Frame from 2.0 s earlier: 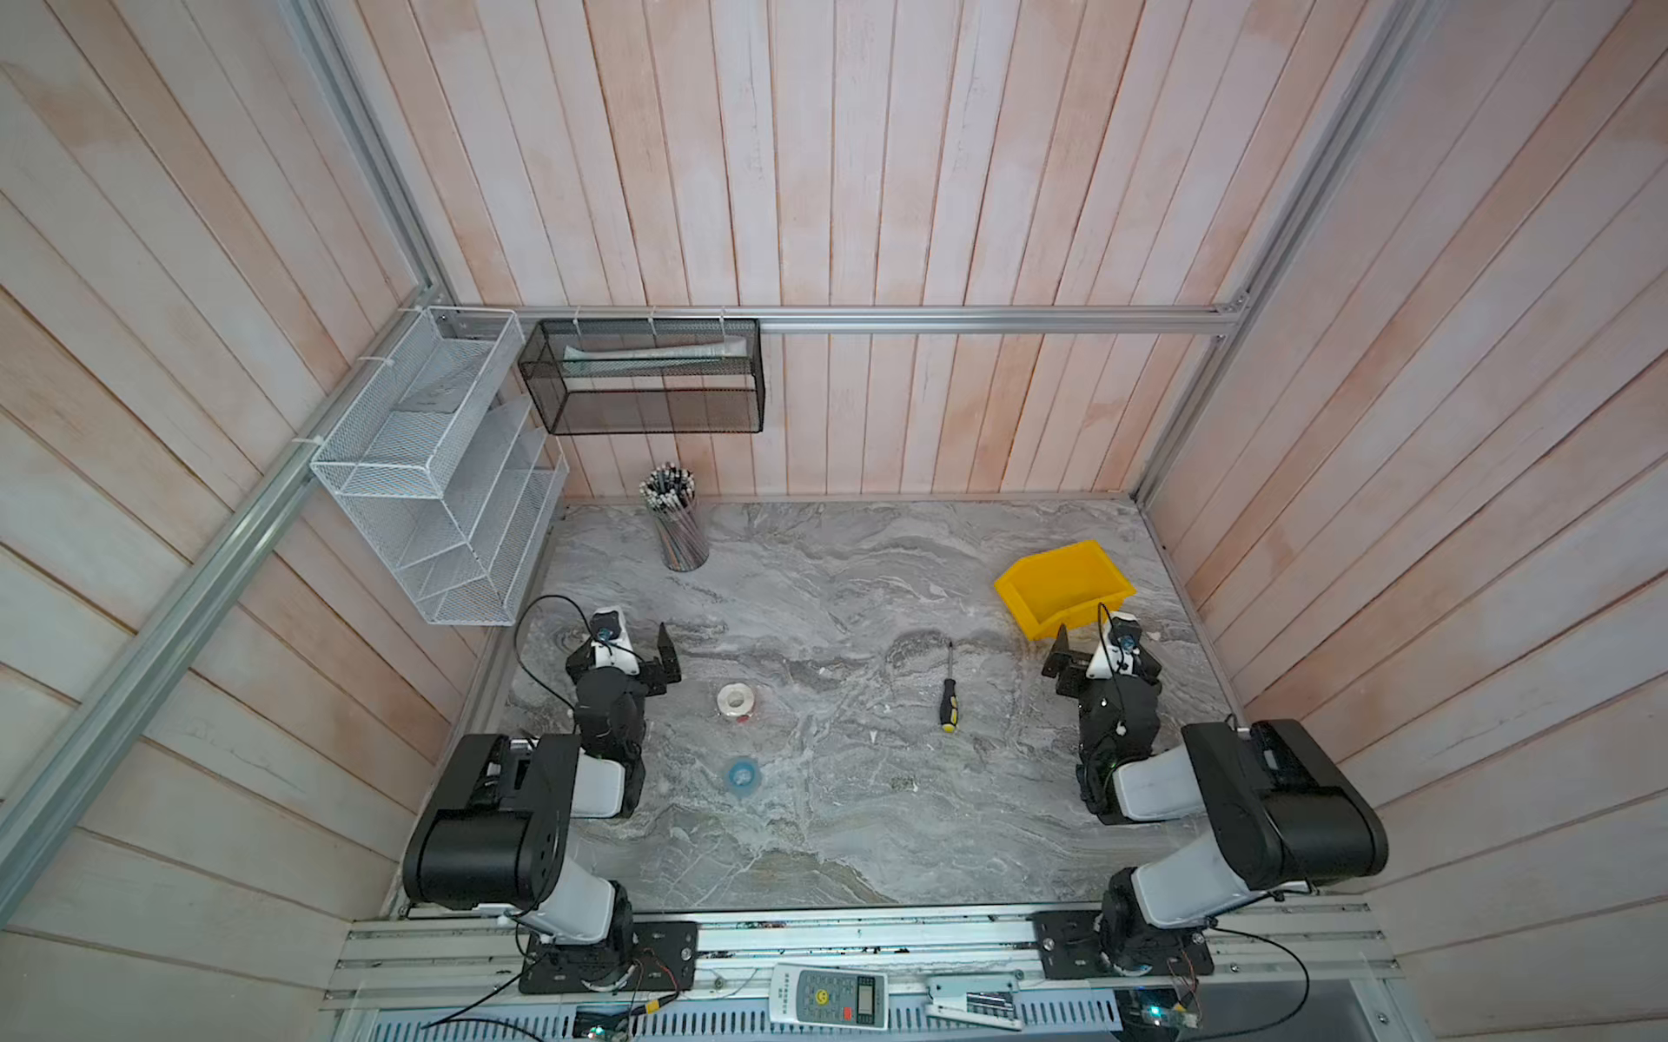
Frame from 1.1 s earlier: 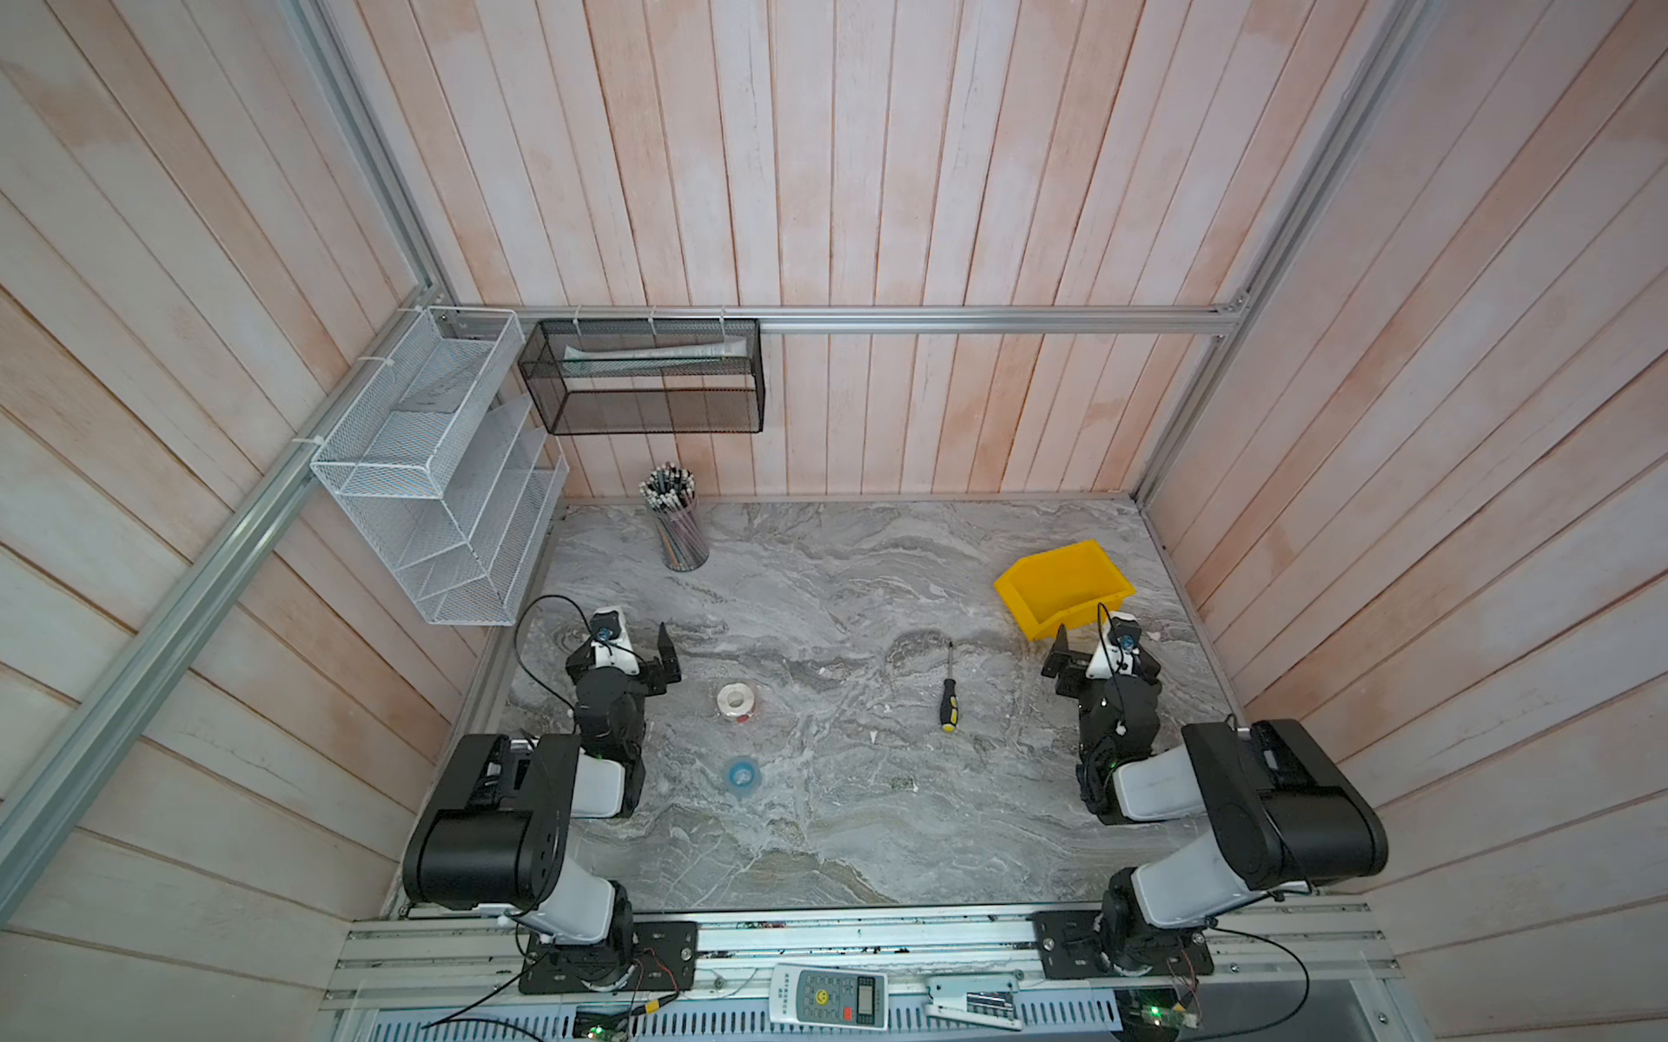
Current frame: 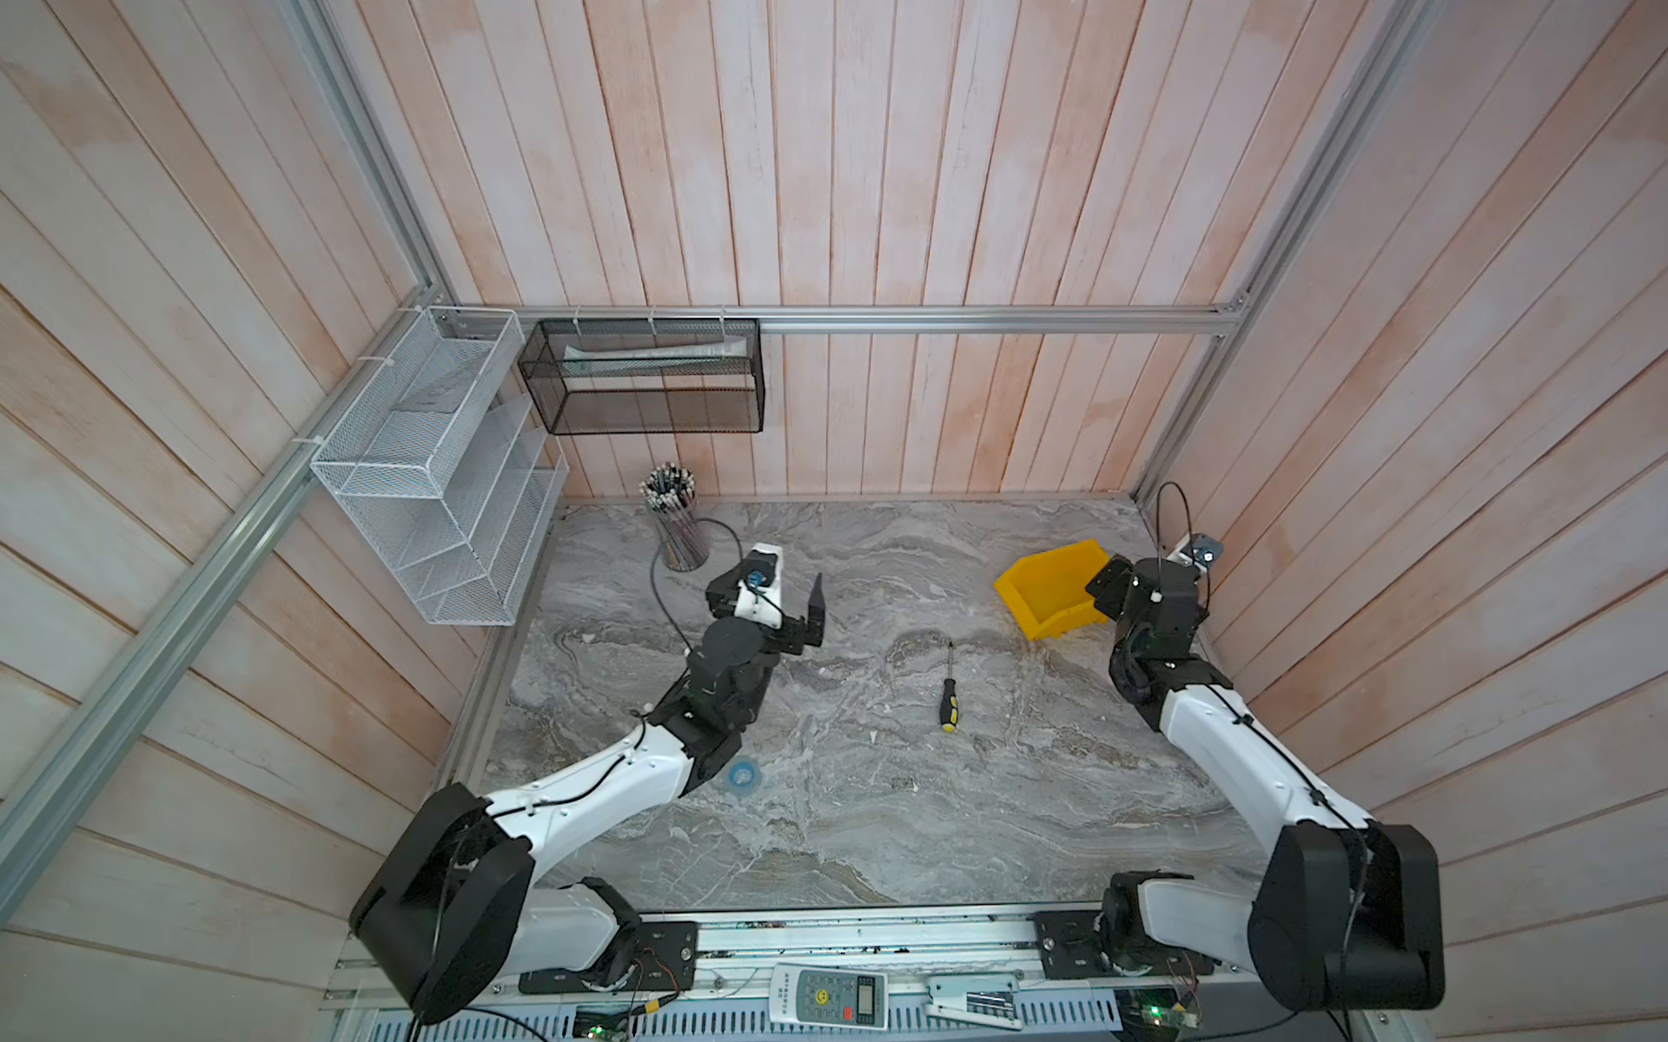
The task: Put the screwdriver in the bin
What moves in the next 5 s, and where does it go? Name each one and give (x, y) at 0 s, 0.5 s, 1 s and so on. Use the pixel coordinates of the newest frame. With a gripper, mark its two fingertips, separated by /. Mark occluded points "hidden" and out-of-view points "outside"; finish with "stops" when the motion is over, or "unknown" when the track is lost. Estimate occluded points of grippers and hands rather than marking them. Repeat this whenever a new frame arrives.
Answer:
yellow plastic bin: (1063, 589) (1063, 589) (1050, 589) (1050, 591) (1047, 591) (1032, 581) (977, 565) (881, 576) (868, 612) stops
left gripper: (740, 570)/(821, 573) (847, 604)/(915, 633) (842, 623)/(904, 654) (844, 627)/(907, 661) (844, 636)/(906, 669) (831, 636)/(897, 667) (811, 647)/(878, 674) (776, 651)/(846, 670) (765, 659)/(835, 677) (783, 652)/(850, 671) (831, 659)/(891, 688)
right gripper: (1115, 555)/(1173, 586) (1069, 581)/(1092, 552) (1061, 581)/(1084, 555) (1056, 608)/(1079, 577) (1044, 612)/(1064, 584) (1022, 610)/(1032, 586) (982, 591)/(988, 568) (896, 600)/(894, 579) (892, 633)/(889, 611) (907, 641)/(902, 605) (938, 716)/(939, 680)

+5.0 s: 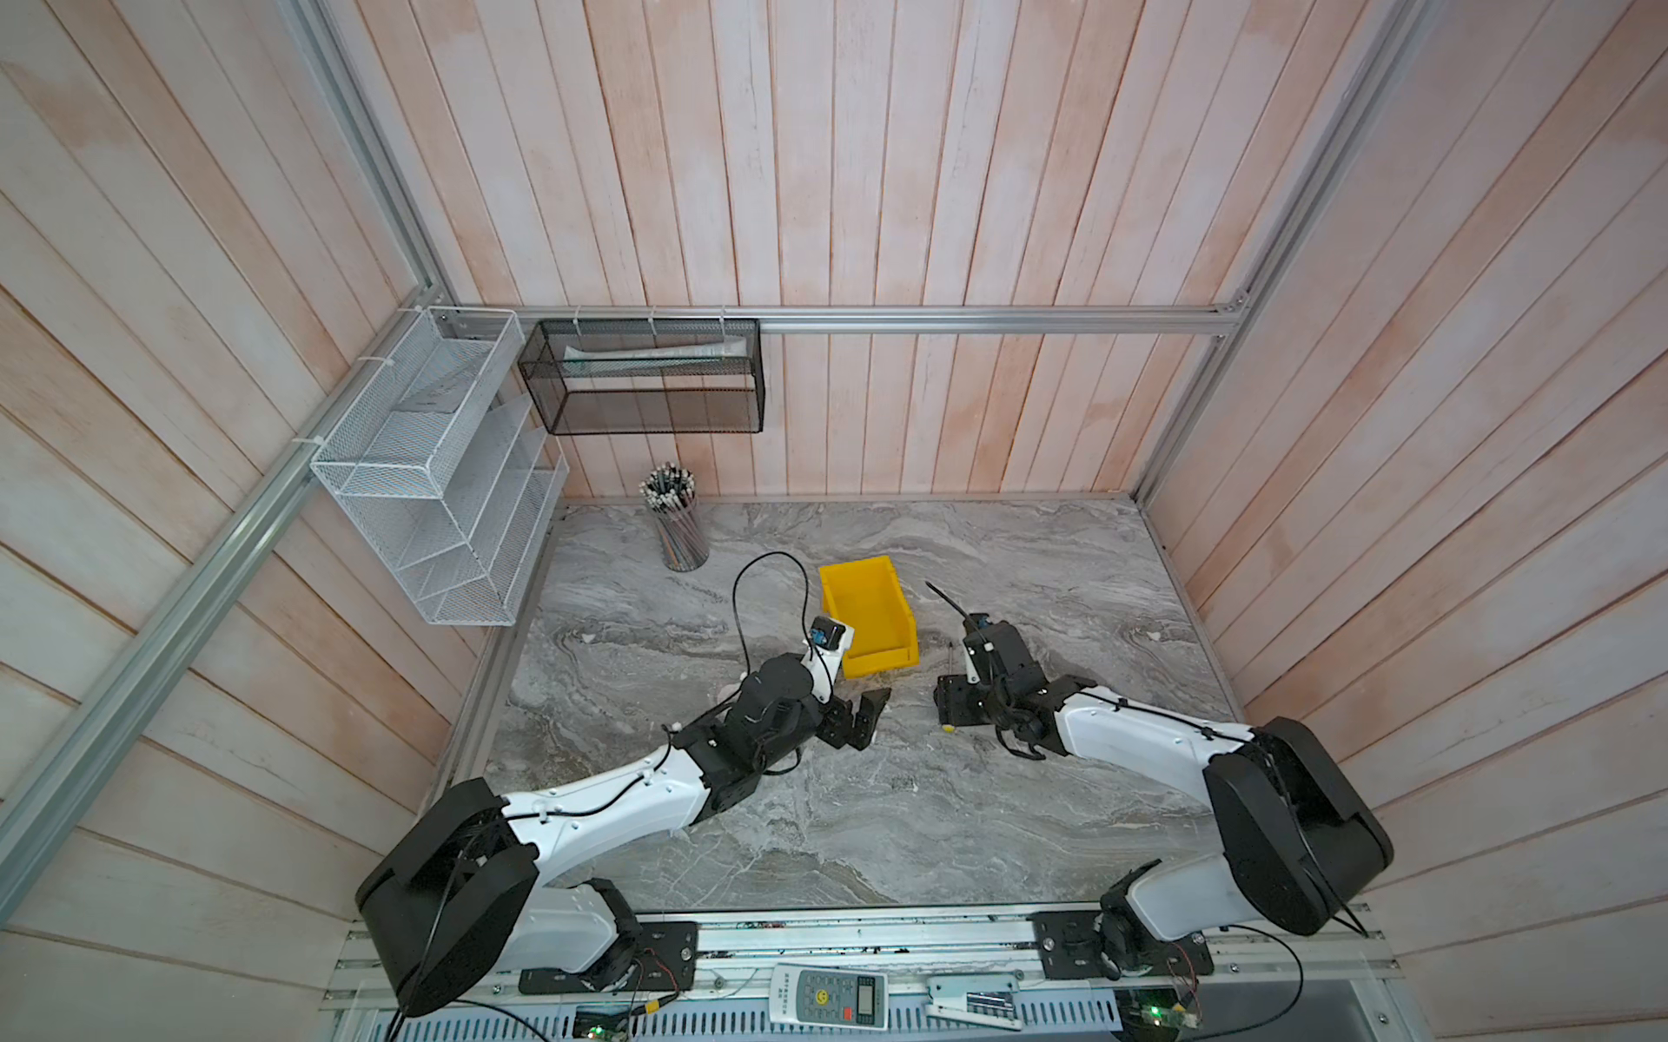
black and yellow screwdriver: (949, 690) (949, 690) (949, 690) (932, 647) (887, 624) (868, 620) stops
left gripper: (831, 659)/(891, 688) (830, 657)/(889, 686) (827, 658)/(887, 687) (809, 648)/(873, 673) (783, 645)/(851, 667) (771, 646)/(842, 667) (771, 646)/(842, 667) (771, 646)/(842, 667) (689, 607)/(764, 606) (556, 658)/(627, 619) (566, 639)/(634, 614)
right gripper: (938, 716)/(938, 680) (940, 715)/(942, 687) (942, 712)/(945, 693) (928, 668)/(929, 650) (885, 646)/(888, 628) (862, 639)/(868, 622) (857, 632)/(865, 614) (850, 640)/(860, 607) (871, 590)/(872, 549) (1029, 637)/(1087, 649) (1076, 643)/(1151, 673)

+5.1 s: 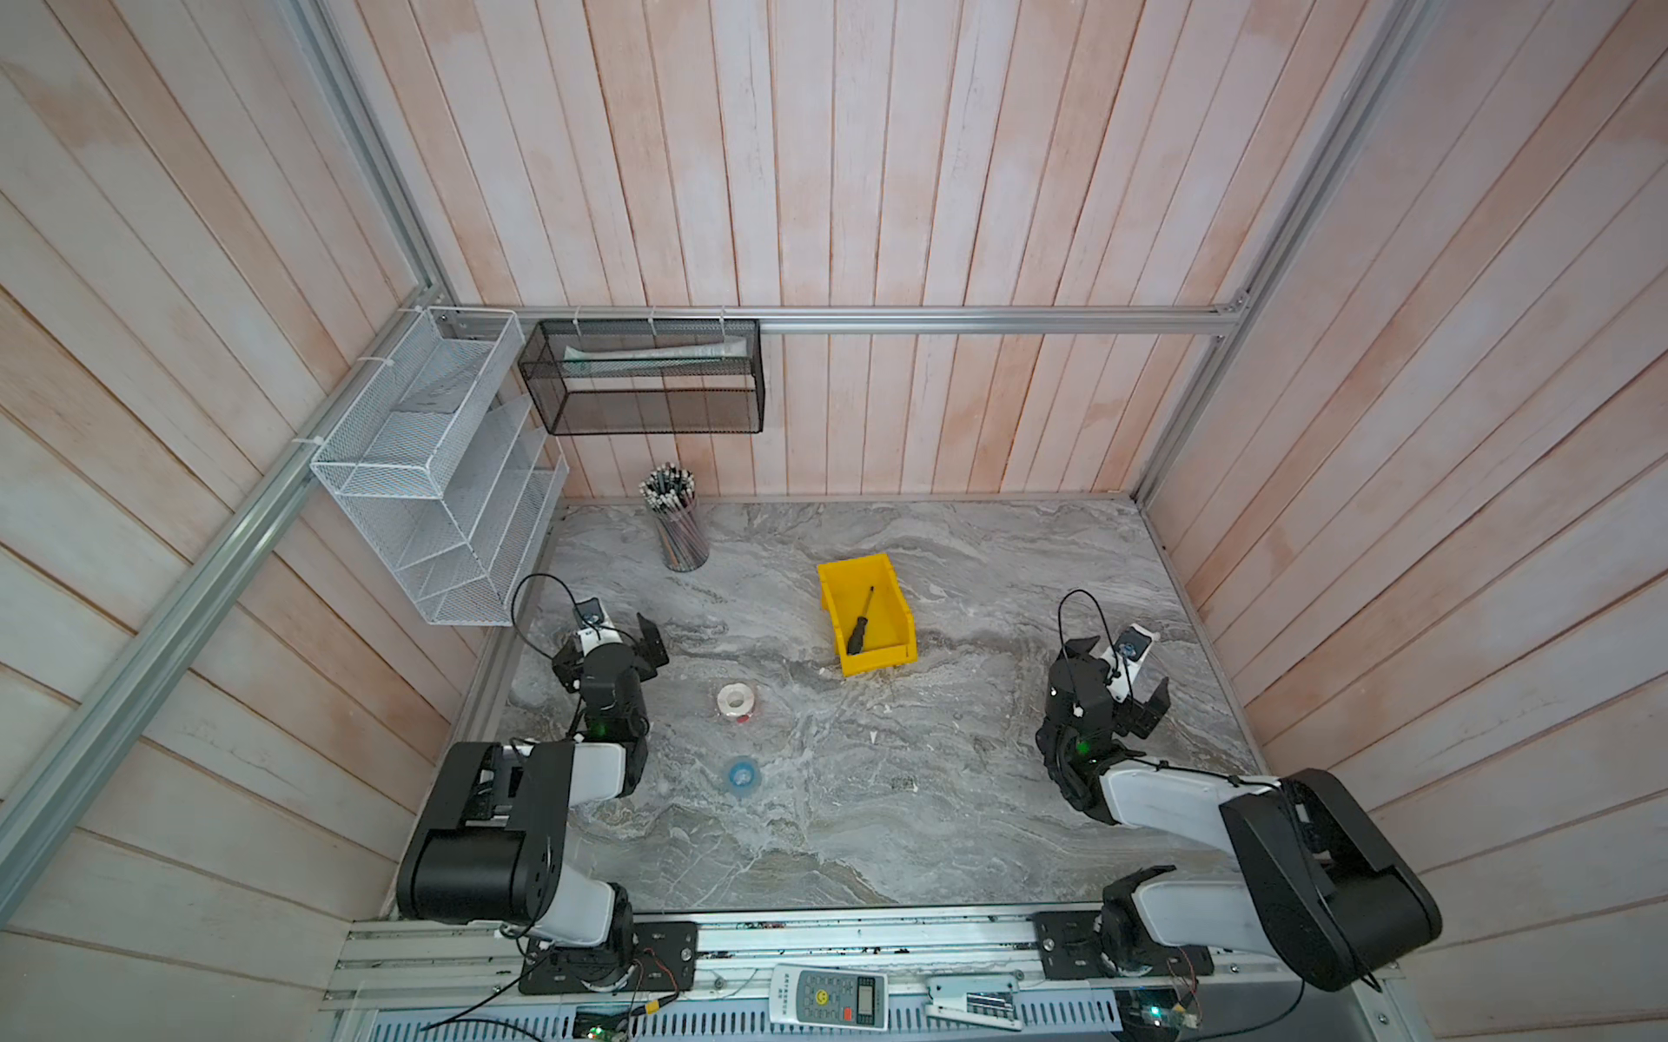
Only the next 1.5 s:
left gripper: (571, 633)/(639, 612) (581, 632)/(652, 617) (592, 631)/(665, 621) (602, 630)/(678, 625)

